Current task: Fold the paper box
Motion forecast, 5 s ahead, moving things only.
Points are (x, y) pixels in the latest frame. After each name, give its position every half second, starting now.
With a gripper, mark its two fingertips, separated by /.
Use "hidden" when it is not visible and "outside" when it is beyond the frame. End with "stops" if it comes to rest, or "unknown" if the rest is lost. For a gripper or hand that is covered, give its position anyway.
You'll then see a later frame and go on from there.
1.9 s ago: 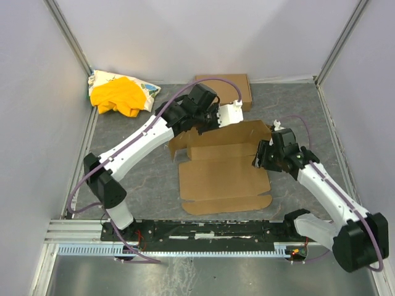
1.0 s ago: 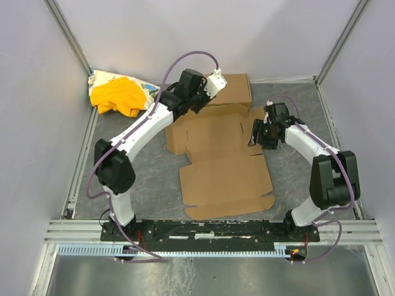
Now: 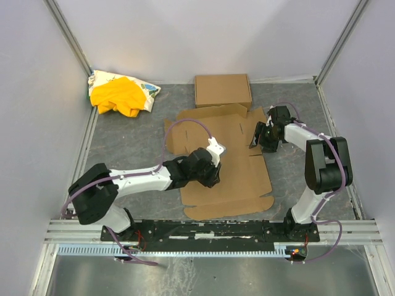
unfolded brown cardboard box blank: (221, 159) (219, 161) (215, 166) (212, 169) (210, 170) (210, 170) (210, 170) (210, 170) (210, 170) (212, 170) (215, 170)
robot's left gripper: (216, 177)/(219, 180) (217, 192)/(220, 194) (215, 200)/(218, 202) (213, 201)/(216, 203) (211, 202)/(213, 203) stops
robot's right gripper: (250, 147)/(262, 151) (251, 151)/(261, 155) (244, 154)/(253, 156) (236, 156)/(244, 156) (231, 162)/(239, 161) (226, 165)/(234, 163) (239, 129)/(253, 129) (248, 124)/(259, 125) (251, 122)/(263, 123) (253, 127)/(257, 127) (261, 128)/(261, 128)

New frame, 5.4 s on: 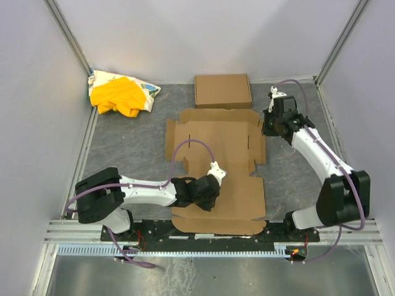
unfolded brown cardboard box blank: (217, 169) (215, 175) (207, 189) (207, 189) (207, 189) (205, 190) (210, 186) (216, 180) (213, 174) (209, 167) (209, 167)
robot's left gripper: (212, 202)/(214, 204) (211, 200)/(215, 203) (209, 121)/(230, 137) (193, 118)/(204, 138) (201, 117)/(206, 138) (204, 124)/(207, 139) (201, 136)/(201, 136) (191, 127)/(191, 127) (197, 142)/(197, 144) (192, 120)/(199, 135) (186, 92)/(194, 102)
robot's right gripper: (263, 131)/(263, 131) (266, 149)/(266, 149) (265, 163)/(265, 163) (264, 164)/(264, 164) (263, 165)/(263, 165) (262, 165)/(262, 165) (259, 164)/(260, 164) (255, 155)/(269, 154) (268, 157)/(283, 158) (262, 147)/(278, 148) (253, 142)/(267, 142)

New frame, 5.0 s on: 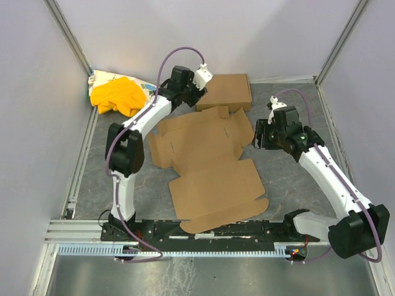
unfolded brown cardboard box blank: (209, 167) (209, 167) (209, 167) (209, 167) (216, 167) (219, 169) (213, 184) (212, 195) (213, 199) (216, 200) (218, 200)
robot's left gripper: (189, 89)/(198, 99) (181, 96)/(189, 105) (182, 107)/(189, 115) (185, 121)/(188, 124) (191, 125)/(191, 125) (199, 123)/(199, 123) (196, 139)/(196, 139) (203, 152)/(203, 152) (205, 157)/(205, 157) (206, 157)/(206, 157) (208, 156)/(208, 156)
robot's right gripper: (252, 142)/(267, 143) (245, 144)/(257, 145) (244, 143)/(255, 143) (244, 142)/(256, 142) (246, 146)/(257, 147) (257, 151)/(269, 153) (265, 161)/(278, 164) (267, 161)/(279, 164) (258, 153)/(268, 152) (237, 154)/(244, 147) (229, 153)/(233, 145)

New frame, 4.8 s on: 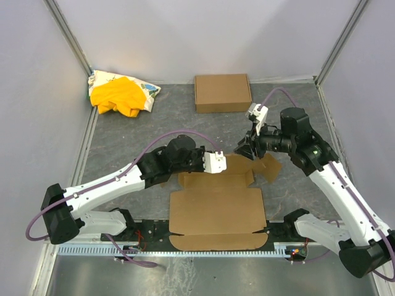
robot's left gripper: (208, 156)/(208, 156) (208, 156)/(208, 156) (210, 156)/(210, 156) (211, 155)/(211, 155) (210, 157)/(210, 157) (210, 158)/(210, 158) (210, 158)/(210, 158) (211, 158)/(212, 163) (210, 134)/(220, 150) (211, 128)/(221, 139) (205, 145)/(214, 159)
robot's right gripper: (234, 151)/(238, 144) (227, 157)/(230, 148) (226, 155)/(226, 155) (228, 158)/(233, 147) (257, 140)/(266, 138) (268, 155)/(278, 154) (269, 161)/(282, 160) (274, 162)/(275, 162) (273, 162)/(273, 162) (267, 161)/(267, 161) (264, 162)/(264, 162)

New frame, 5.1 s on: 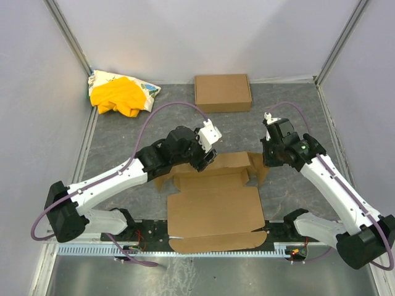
robot's right gripper: (264, 162)/(264, 162) (262, 164)/(262, 164) (262, 161)/(262, 161) (262, 160)/(262, 160) (247, 170)/(256, 169) (245, 169)/(258, 165) (270, 158)/(285, 157) (256, 169)/(271, 165) (243, 173)/(256, 166) (240, 174)/(252, 166) (242, 172)/(251, 167)

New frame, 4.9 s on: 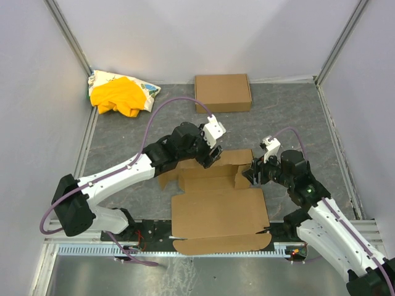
robot's left gripper: (210, 143)/(220, 157) (211, 140)/(221, 154) (212, 140)/(221, 153) (211, 140)/(221, 153) (212, 141)/(221, 154) (210, 139)/(220, 152) (209, 137)/(219, 149) (211, 137)/(221, 149) (216, 142)/(224, 150) (212, 141)/(220, 150) (205, 139)/(214, 148)
robot's right gripper: (241, 173)/(252, 166) (242, 172)/(252, 166) (242, 167)/(248, 164) (243, 165)/(248, 163) (235, 168)/(245, 164) (232, 169)/(246, 162) (232, 168)/(240, 163) (237, 165)/(238, 165) (243, 164)/(243, 164) (238, 163)/(246, 161) (243, 165)/(244, 165)

